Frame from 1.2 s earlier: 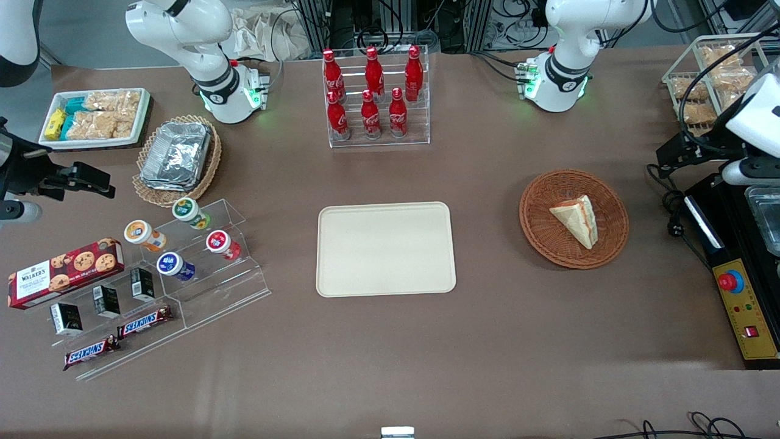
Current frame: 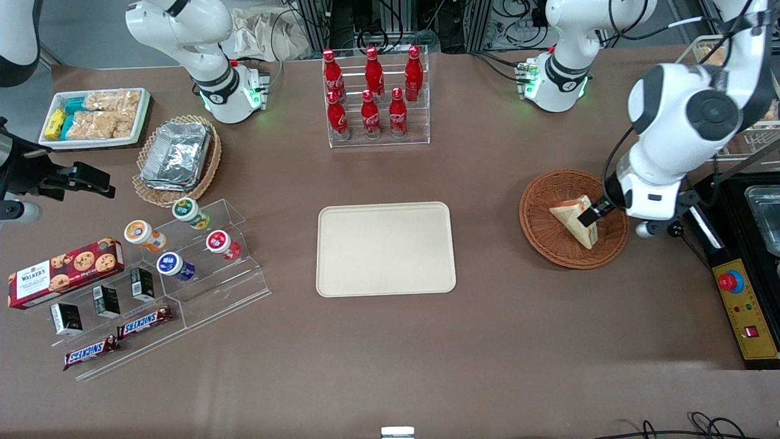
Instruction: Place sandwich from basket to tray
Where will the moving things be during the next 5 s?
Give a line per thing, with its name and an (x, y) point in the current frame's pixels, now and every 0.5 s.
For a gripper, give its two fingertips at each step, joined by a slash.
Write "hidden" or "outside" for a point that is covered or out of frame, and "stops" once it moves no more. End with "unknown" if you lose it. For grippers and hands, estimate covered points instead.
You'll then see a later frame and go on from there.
triangular sandwich: (578, 220) (578, 220) (578, 220) (578, 220) (608, 207) (644, 191) (596, 192) (502, 216) (460, 248) (444, 254) (436, 251)
gripper: (584, 224)/(612, 202) (577, 221)/(600, 198) (573, 222)/(592, 200) (572, 223)/(583, 211) (588, 224)/(593, 219) (642, 189)/(651, 185) (593, 173)/(605, 172) (490, 196)/(501, 194) (448, 241)/(457, 238) (437, 246)/(445, 244) (429, 243)/(437, 242)

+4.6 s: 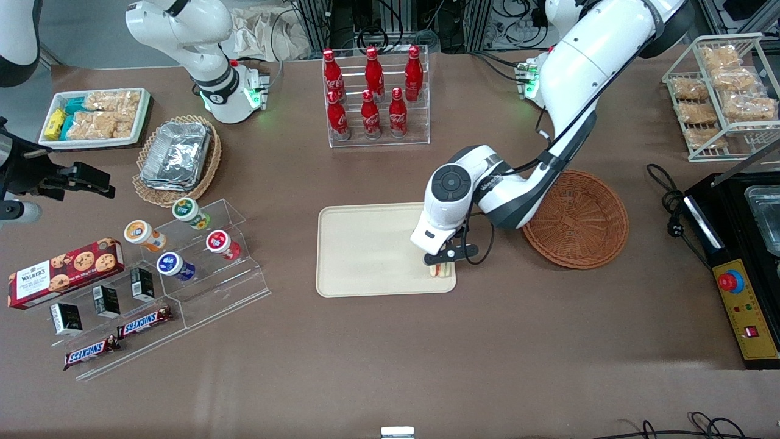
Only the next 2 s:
gripper: (434, 244)/(443, 242) (428, 242)/(435, 241) (419, 244)/(446, 239) (422, 251)/(455, 238) (472, 249)/(509, 229)

